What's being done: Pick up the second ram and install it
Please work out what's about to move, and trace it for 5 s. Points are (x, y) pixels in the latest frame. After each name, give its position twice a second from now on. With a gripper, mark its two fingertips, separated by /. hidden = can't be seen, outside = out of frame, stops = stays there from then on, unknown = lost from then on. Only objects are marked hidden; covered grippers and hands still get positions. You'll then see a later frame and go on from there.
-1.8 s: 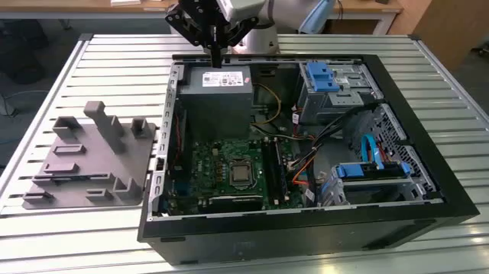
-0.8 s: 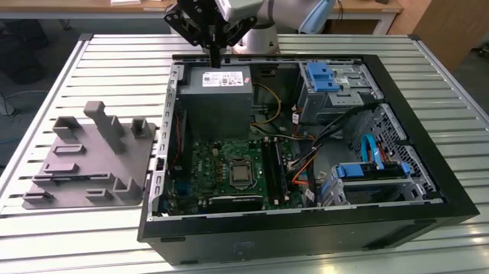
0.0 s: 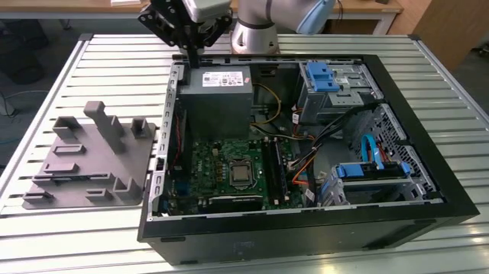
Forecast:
gripper: (197, 69)/(196, 69) (183, 70)/(182, 70) (170, 71)/(170, 71) (159, 73)/(159, 73) (150, 74)/(150, 74) (142, 75)/(142, 75) (133, 76)/(133, 76) (125, 78)/(125, 78) (117, 80)/(117, 80) (110, 82)/(110, 82) (103, 87)/(103, 87)

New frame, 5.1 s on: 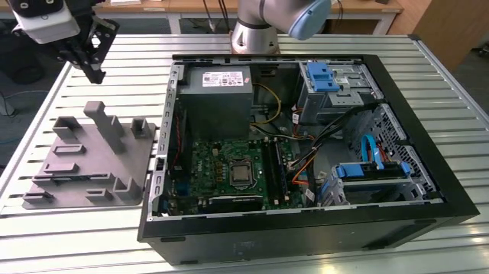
gripper: (101, 88)/(101, 88) (93, 94)/(93, 94) (87, 100)/(87, 100) (82, 105)/(82, 105) (77, 110)/(76, 110) (73, 115)/(73, 115) (73, 119)/(73, 119) (72, 124)/(72, 124) (71, 128)/(71, 128) (70, 132)/(70, 132) (69, 136)/(69, 136)

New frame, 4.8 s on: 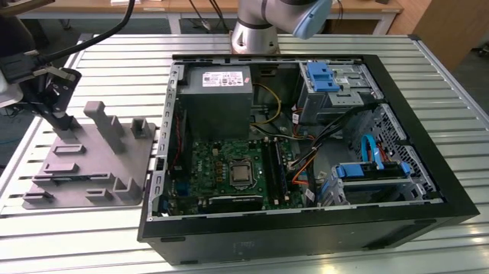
gripper: (70, 134)/(70, 134) (69, 137)/(69, 137) (69, 140)/(68, 140) (68, 143)/(68, 143) (68, 146)/(67, 146) (67, 149)/(67, 149) (68, 153)/(67, 153) (70, 160)/(70, 160) (67, 163)/(67, 163) (56, 167)/(56, 167) (47, 171)/(46, 171)

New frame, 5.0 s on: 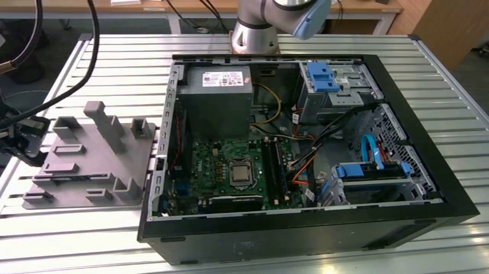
gripper: (47, 171)/(46, 171) (47, 174)/(47, 174) (50, 177)/(50, 177) (52, 179)/(52, 179) (54, 182)/(54, 182) (54, 184)/(54, 184) (58, 186)/(58, 186) (63, 183)/(63, 183) (69, 177)/(69, 177) stops

